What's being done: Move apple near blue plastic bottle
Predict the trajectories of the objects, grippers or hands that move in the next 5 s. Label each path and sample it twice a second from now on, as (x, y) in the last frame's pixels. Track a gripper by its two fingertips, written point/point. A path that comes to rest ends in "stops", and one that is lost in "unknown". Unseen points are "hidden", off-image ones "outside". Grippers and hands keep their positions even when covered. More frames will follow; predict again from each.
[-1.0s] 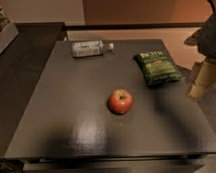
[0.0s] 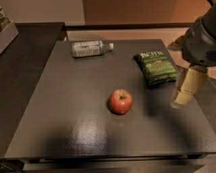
red apple: (120, 102) (120, 102) (120, 102) (120, 102) (120, 102) (120, 102) (120, 102) (118, 97) (113, 81) (109, 70) (106, 64)
robot gripper with tan fingers: (175, 107)/(168, 48) (159, 114)/(151, 54) (141, 121)/(132, 63) (129, 127)/(122, 70) (124, 129)/(118, 74) (122, 127)/(117, 82) (120, 122)/(116, 87) (118, 111)/(116, 84) (112, 96)/(114, 69) (106, 84)/(110, 60) (102, 76)/(109, 55)

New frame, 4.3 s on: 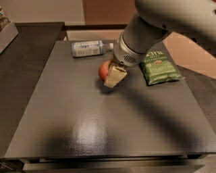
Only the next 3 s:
red apple: (109, 72) (107, 66) (105, 60) (102, 56) stops
robot gripper with tan fingers: (107, 86)/(111, 61) (103, 79)/(109, 57) (99, 71)/(107, 52) (96, 66)/(106, 49) stops

